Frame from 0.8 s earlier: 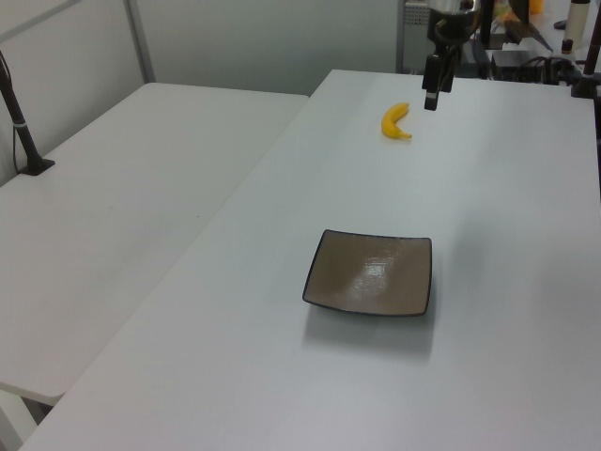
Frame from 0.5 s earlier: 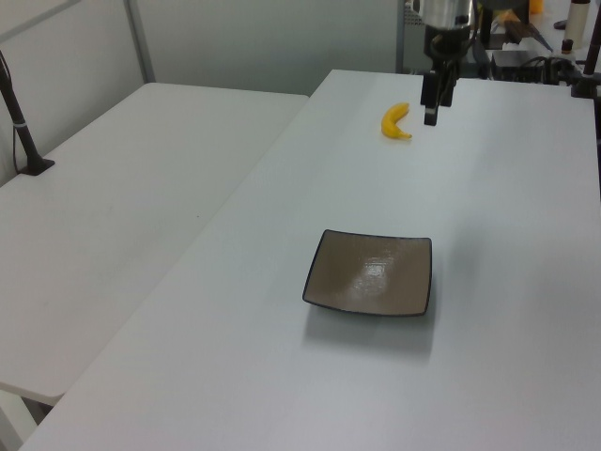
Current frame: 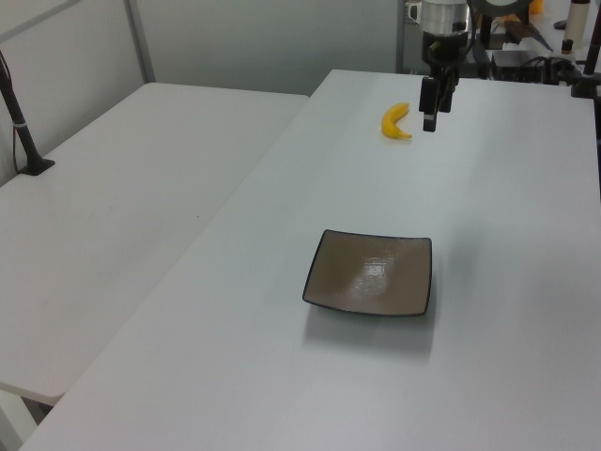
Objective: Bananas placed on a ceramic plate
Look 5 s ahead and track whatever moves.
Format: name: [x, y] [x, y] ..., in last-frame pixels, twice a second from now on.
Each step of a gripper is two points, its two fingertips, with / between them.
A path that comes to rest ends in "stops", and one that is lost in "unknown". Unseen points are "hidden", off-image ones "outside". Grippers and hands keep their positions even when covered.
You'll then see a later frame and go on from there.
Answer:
yellow banana: [393, 123] [393, 123] [393, 123] [393, 123] [393, 123] [393, 123] [393, 123] [393, 123] [397, 123] [401, 119] [405, 111]
gripper: [443, 113]/[429, 131] [444, 113]/[429, 131] [445, 113]/[429, 130] [431, 109]/[406, 122] [423, 102]/[390, 104] [427, 93]/[394, 90] [426, 95]/[394, 90] [413, 113]/[384, 108] [398, 120]/[384, 118] [394, 118]/[385, 116] [399, 113]/[388, 112]

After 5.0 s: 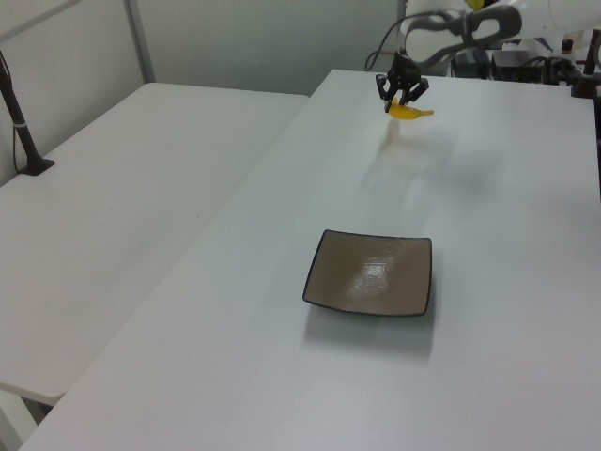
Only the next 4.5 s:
yellow banana: [405, 111] [397, 122] [389, 135] [381, 165] [373, 234] [375, 263] [368, 271] [364, 275] stops
gripper: [398, 112]/[388, 111] [389, 126]/[378, 127] [378, 137]/[367, 138] [371, 172]/[360, 174] [377, 213]/[362, 221] [384, 213]/[358, 229] [411, 183]/[398, 208] [447, 124]/[443, 147] [457, 91]/[448, 109] [456, 87]/[446, 104]

